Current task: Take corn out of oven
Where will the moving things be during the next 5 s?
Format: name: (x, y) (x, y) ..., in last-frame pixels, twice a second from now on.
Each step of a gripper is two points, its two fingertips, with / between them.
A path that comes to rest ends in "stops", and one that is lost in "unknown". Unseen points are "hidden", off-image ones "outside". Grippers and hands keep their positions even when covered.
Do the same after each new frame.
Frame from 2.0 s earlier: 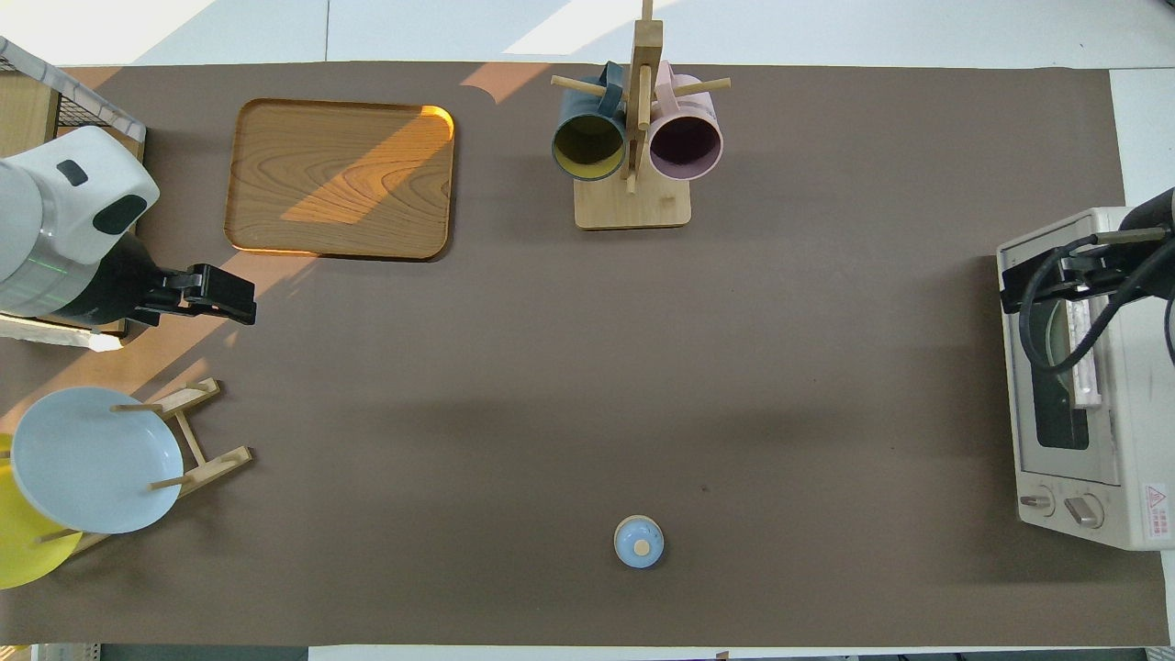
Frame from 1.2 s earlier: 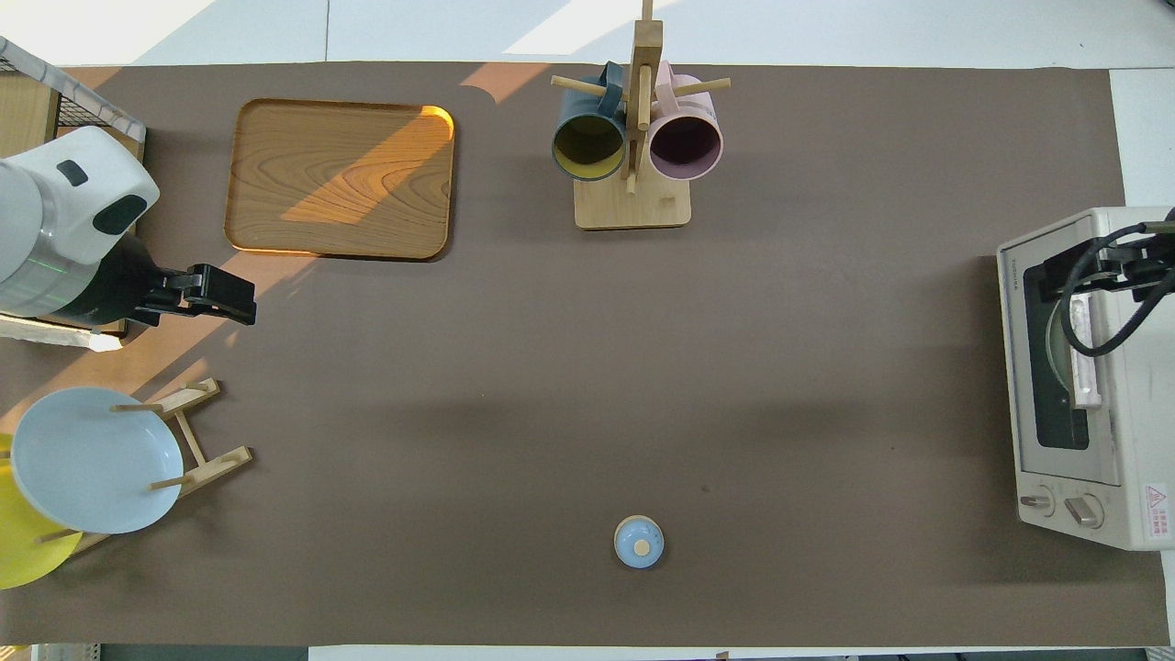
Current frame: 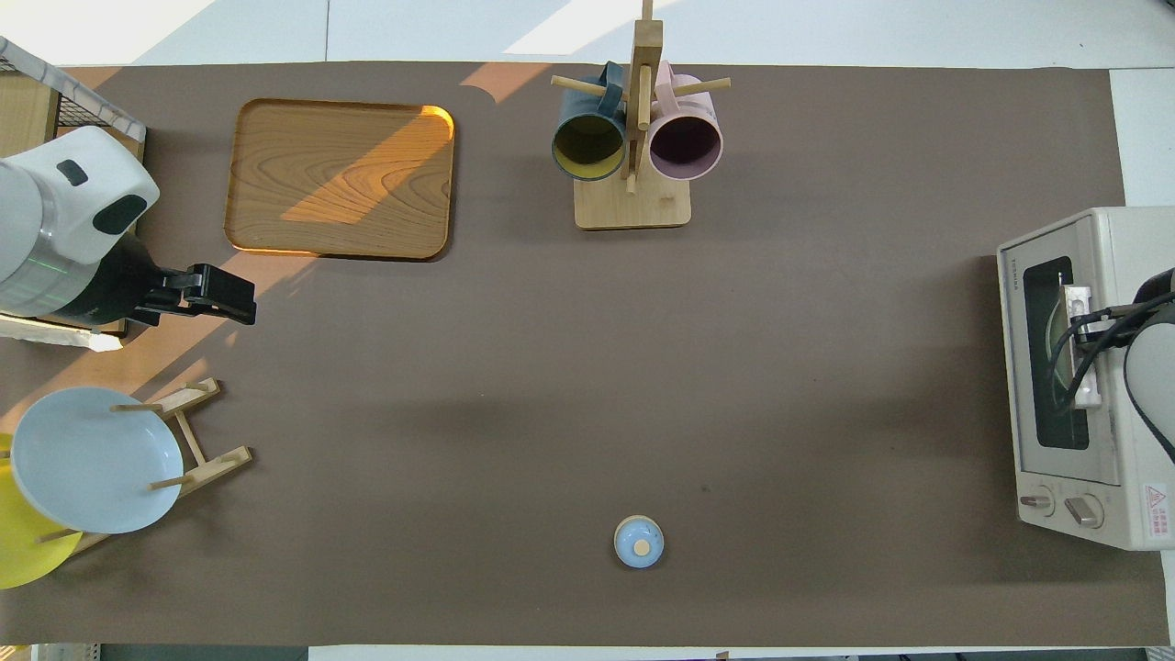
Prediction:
toaster oven door: (1059, 351) (1050, 353) (979, 354) (971, 356) (965, 357) (959, 358) stops
robot's right gripper: (1091, 342)/(1090, 342) (1075, 342)/(1074, 342) (936, 339)/(936, 339) (877, 342)/(877, 342) (879, 341)/(875, 342) (886, 341)/(869, 342) (879, 339)/(879, 339) (975, 293)/(974, 293) (972, 300)/(924, 301) (969, 329)/(927, 334) (978, 334)/(938, 340)

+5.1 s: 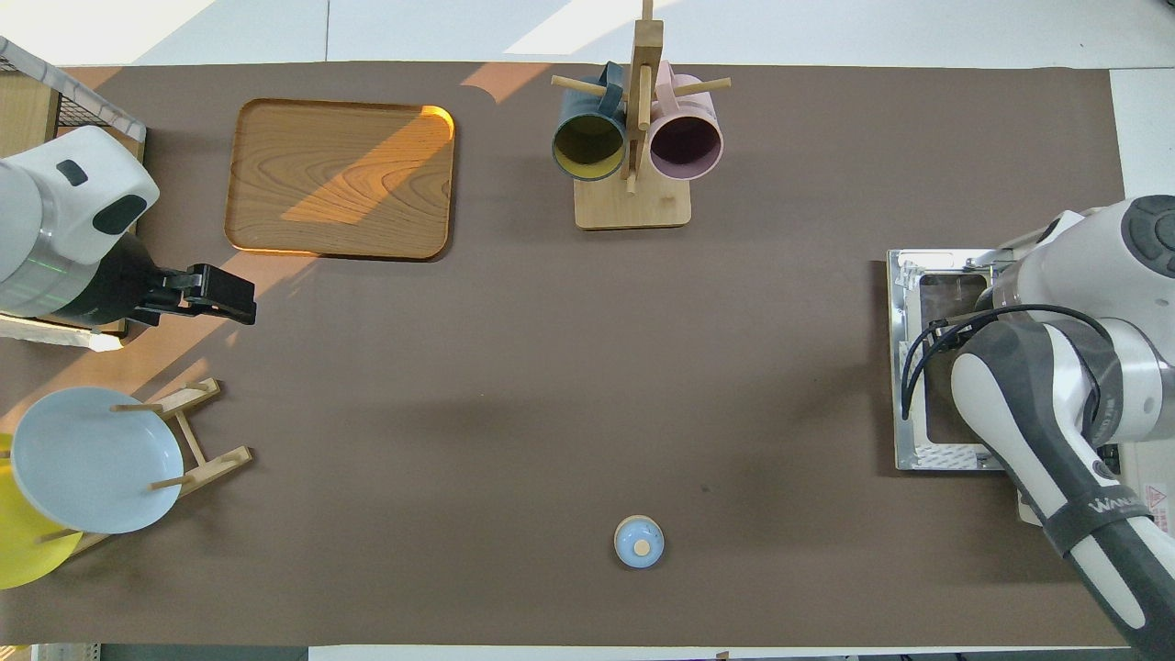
pale green plate: hidden (1021, 330) hidden (798, 333) (681, 355) (652, 363) stops
yellow corn cob: hidden (1012, 336) hidden (824, 335) (705, 355) (656, 363) stops
robot's left gripper: (244, 310)/(153, 313) (244, 310)/(153, 313) (244, 310)/(153, 313) (242, 309)/(152, 312) (232, 301)/(141, 306) (232, 282)/(141, 287) (246, 274)/(155, 277) (350, 276)/(262, 272) (514, 272)/(439, 267) (639, 287)/(570, 282) (669, 297)/(603, 291)
robot's right gripper: (979, 337)/(940, 343) (962, 349)/(959, 349) (871, 342)/(869, 343) (719, 347)/(717, 348) (614, 352)/(612, 352) (607, 341)/(589, 337) (704, 294)/(702, 294) (820, 318)/(819, 318) (856, 339)/(856, 339) (883, 344)/(882, 344) (923, 338)/(922, 338)

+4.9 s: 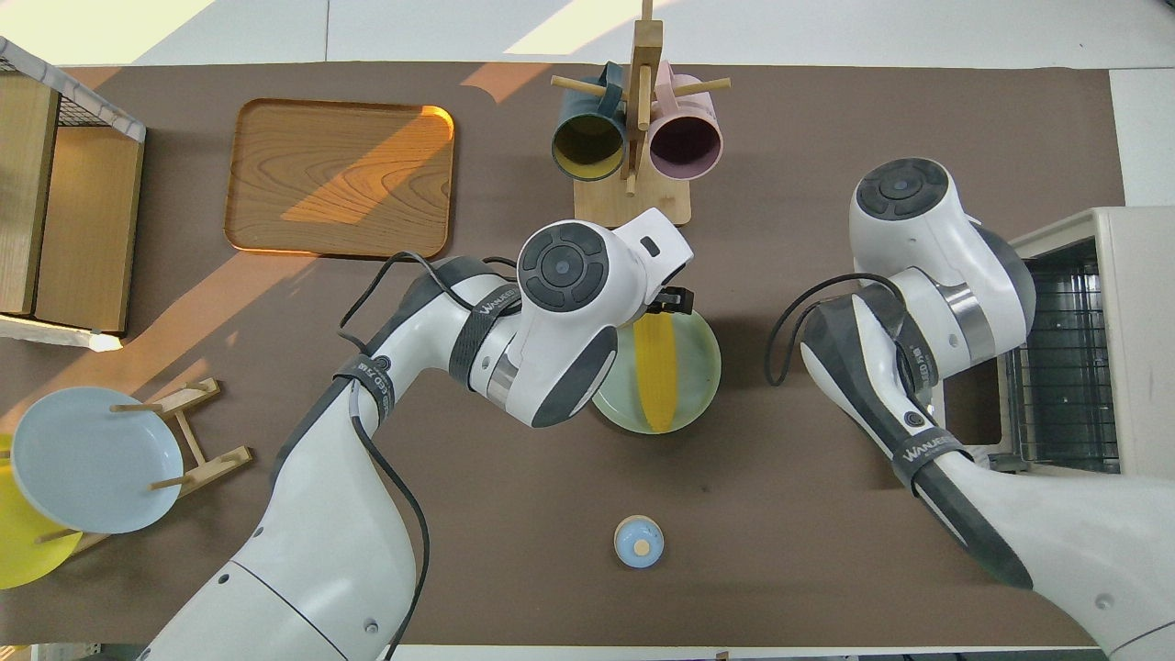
toaster oven door: (960, 360) (1016, 355) (1059, 351) stops
yellow corn cob: (655, 364) (655, 364) (657, 364) (656, 364) (633, 353) (540, 286) (372, 183) (345, 162) stops
robot's left gripper: (667, 298)/(601, 291) (665, 305)/(600, 299) (671, 322)/(608, 316) (678, 339)/(615, 333) (663, 337)/(625, 335) (556, 254)/(515, 256) (387, 157)/(348, 161) (361, 141)/(324, 143) (363, 143)/(310, 142) (305, 121)/(229, 121) (197, 185)/(101, 188)
robot's right gripper: (903, 342)/(902, 342) (1063, 335)/(1062, 335) (1063, 351)/(1047, 352) (1089, 345)/(1021, 350) (1110, 301)/(1016, 308) (1104, 291)/(1011, 297) (1095, 302)/(1001, 310) stops

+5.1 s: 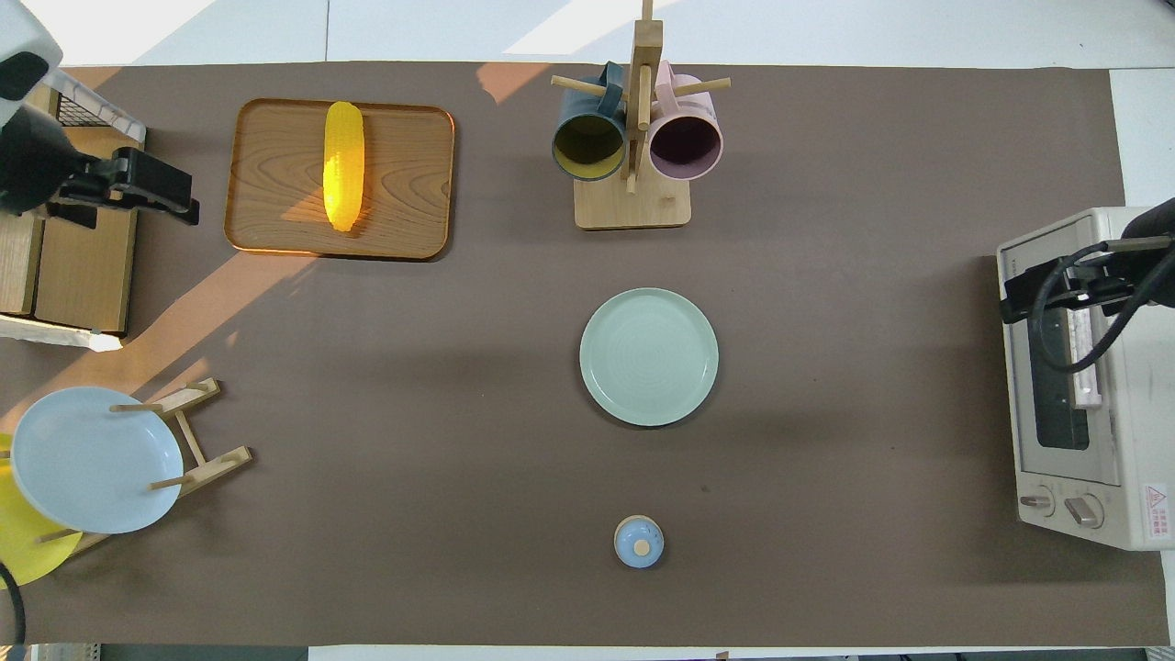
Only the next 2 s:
robot's left gripper: (186, 206)/(89, 210) (193, 340)/(96, 346) (196, 309)/(99, 315) (201, 295)/(106, 300) (192, 294)/(94, 298)

